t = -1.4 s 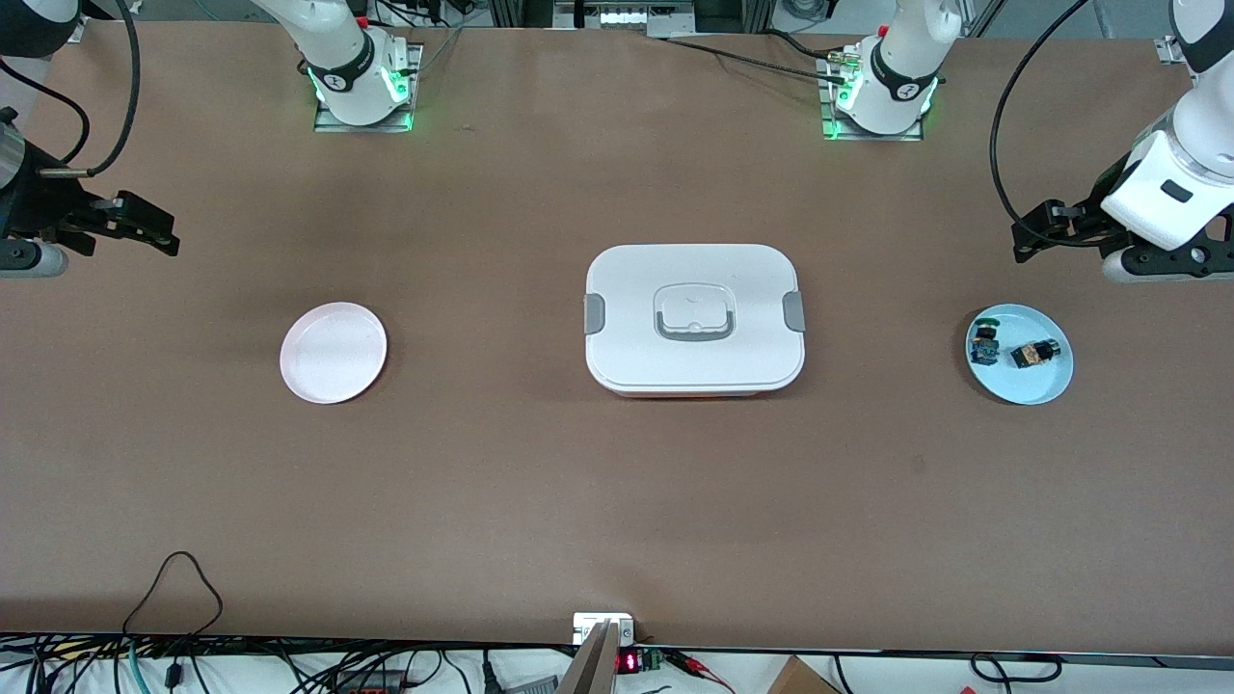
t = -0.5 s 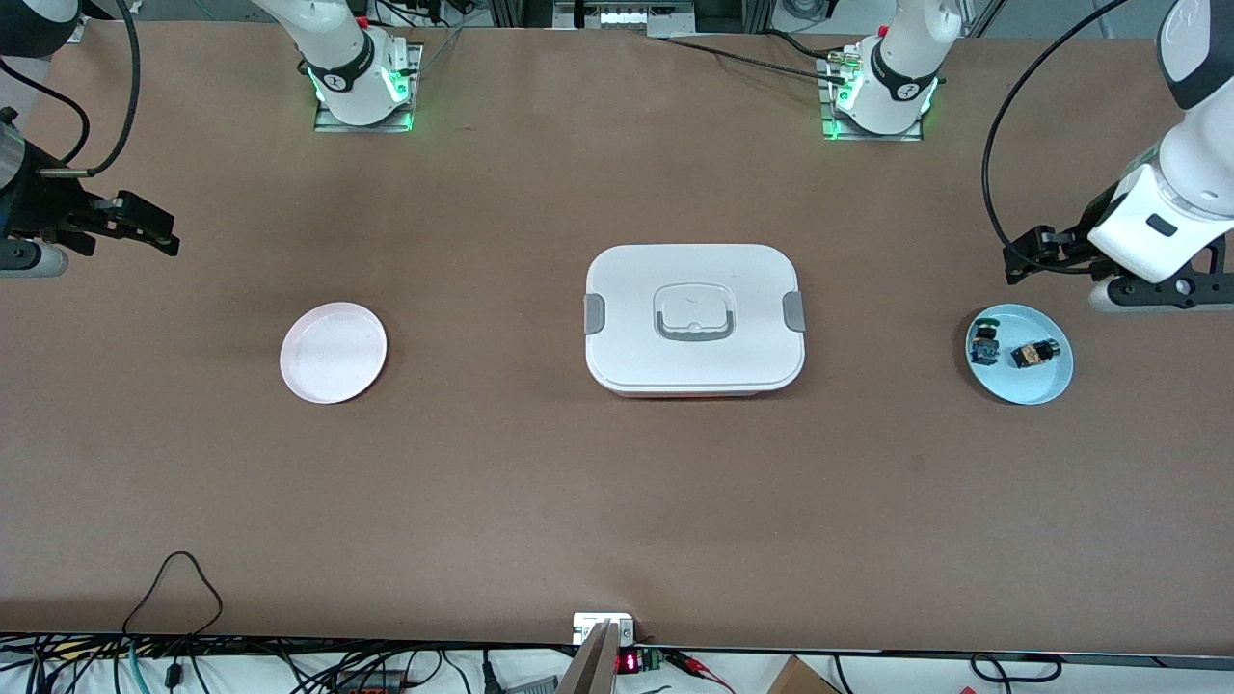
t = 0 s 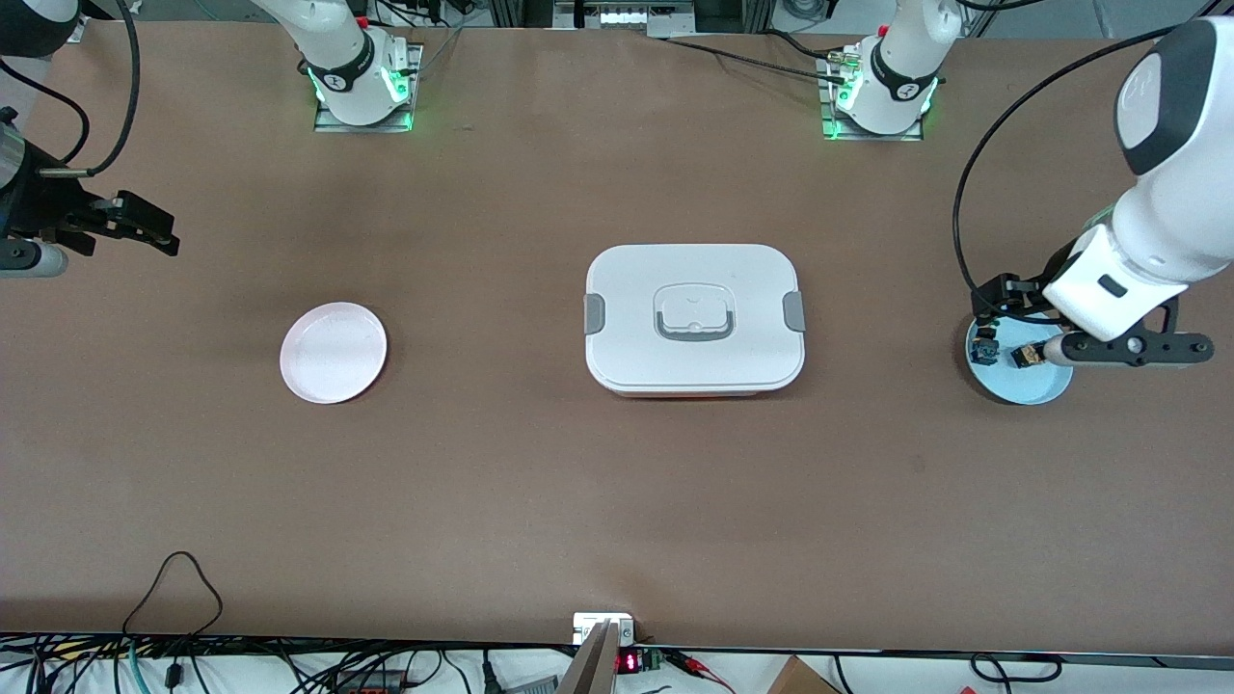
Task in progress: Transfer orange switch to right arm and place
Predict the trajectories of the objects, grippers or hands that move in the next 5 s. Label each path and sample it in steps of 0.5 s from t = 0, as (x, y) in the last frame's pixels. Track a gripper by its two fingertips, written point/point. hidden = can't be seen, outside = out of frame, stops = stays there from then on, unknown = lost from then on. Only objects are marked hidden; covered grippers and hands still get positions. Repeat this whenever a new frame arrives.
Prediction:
orange and black switch: (1035, 353) (1035, 353) (1035, 353) (1035, 353) (1035, 353) (1035, 353) (1035, 353) (1067, 357) (1033, 351) (946, 352) (844, 345)
robot's left gripper: (981, 318)/(1058, 318) (1015, 327)/(1082, 317) (1049, 353)/(1105, 337) (1034, 366)/(1084, 352) (1026, 368)/(1074, 357) (1014, 362)/(1059, 352) (1016, 360)/(1050, 352) (1052, 364)/(1093, 365) (1020, 354)/(1060, 370) (933, 341)/(956, 374) (840, 324)/(842, 370)
robot's right gripper: (97, 249)/(173, 250) (97, 249)/(173, 250) (97, 249)/(173, 250) (97, 249)/(174, 250) (97, 249)/(174, 250) (98, 249)/(174, 250) (98, 249)/(174, 250) (99, 249)/(176, 249) (107, 250)/(184, 249) (137, 251)/(207, 245) (253, 250)/(296, 229)

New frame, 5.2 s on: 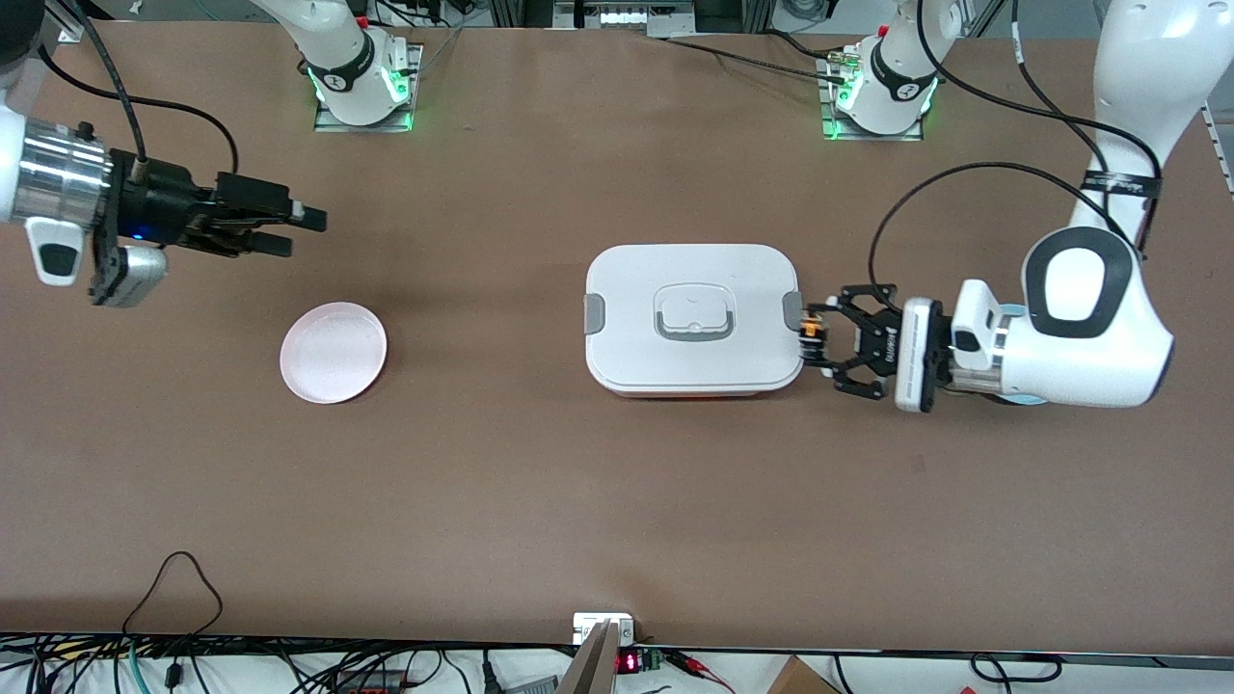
orange and black switch: (812, 341) (738, 323) (664, 305) (593, 287) (573, 287) (573, 287) (573, 287) (573, 287) (573, 287) (575, 287) (562, 293)
robot's left gripper: (805, 309)/(802, 357) (701, 275)/(691, 329) (605, 266)/(604, 323) (587, 262)/(587, 318) (566, 258)/(568, 314) (567, 258)/(569, 315) (567, 258)/(568, 315) (566, 258)/(568, 315) (567, 259)/(569, 315) (569, 256)/(572, 319) (584, 257)/(588, 333)
robot's right gripper: (298, 249)/(329, 225) (427, 235)/(428, 212) (492, 235)/(484, 209) (564, 240)/(553, 199) (586, 250)/(573, 209) (580, 269)/(568, 233) (582, 271)/(569, 234) (586, 268)/(579, 244) stops

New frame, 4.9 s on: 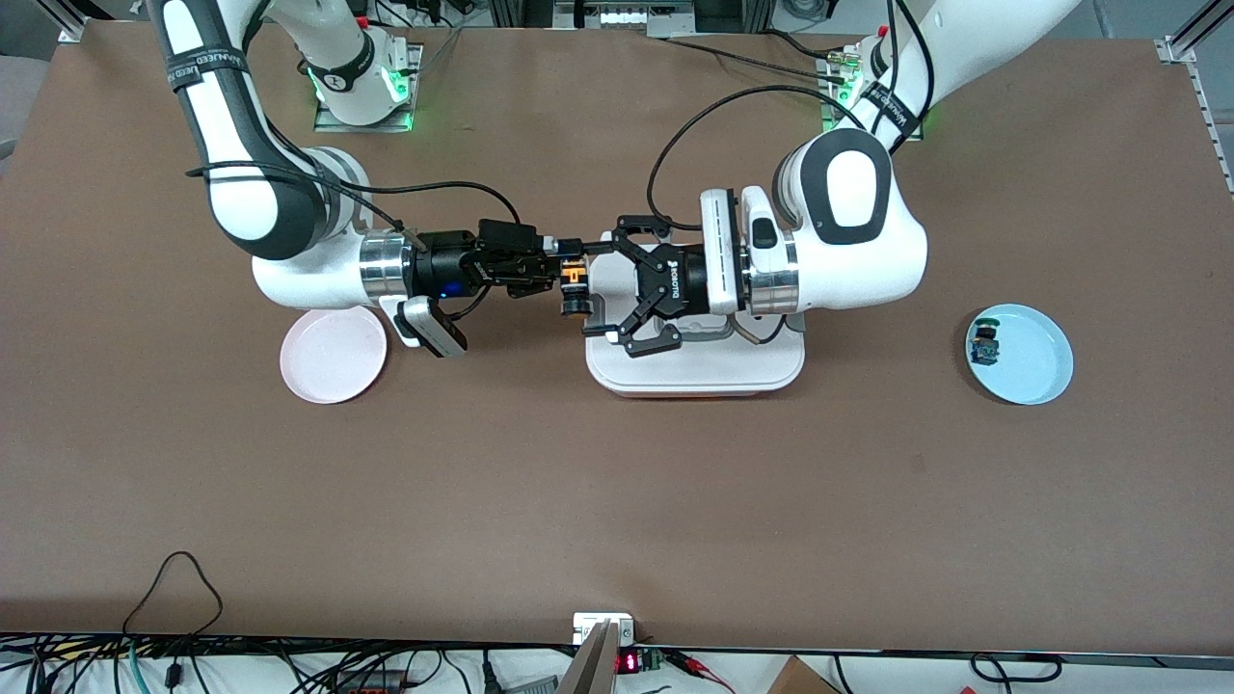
orange and black switch: (575, 287) (528, 309) (481, 330) (433, 330) (378, 322) (318, 338) (294, 353) (318, 349) (336, 347) stops
robot's left gripper: (577, 253)/(581, 329) (637, 260)/(635, 337) (682, 274)/(685, 344) (740, 281)/(760, 340) (860, 286)/(913, 330) (979, 300)/(1058, 322) (1050, 274)/(1135, 278) (1045, 251)/(1130, 254) stops
robot's right gripper: (588, 265)/(583, 248) (564, 282)/(558, 266) (501, 311)/(497, 296) (442, 314)/(445, 300) (371, 309)/(382, 292) (279, 331)/(291, 308) (264, 363)/(271, 340) (294, 357)/(298, 336) (313, 360)/(314, 340) (317, 362)/(319, 340) (283, 374)/(290, 325)

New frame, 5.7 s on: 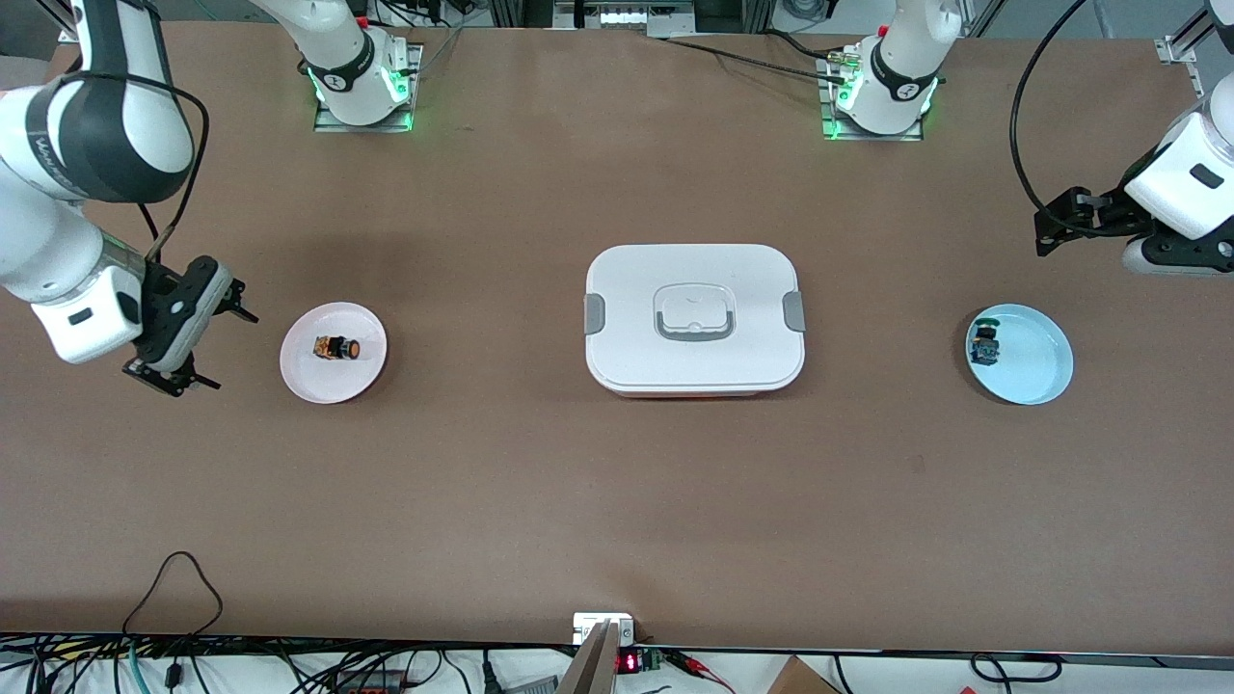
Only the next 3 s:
robot's right gripper: (215, 384)/(250, 324) (217, 348)/(271, 309) (224, 302)/(285, 287) (75, 300)/(150, 296) (88, 277)/(162, 278) (75, 275)/(150, 276) (68, 267)/(144, 269)

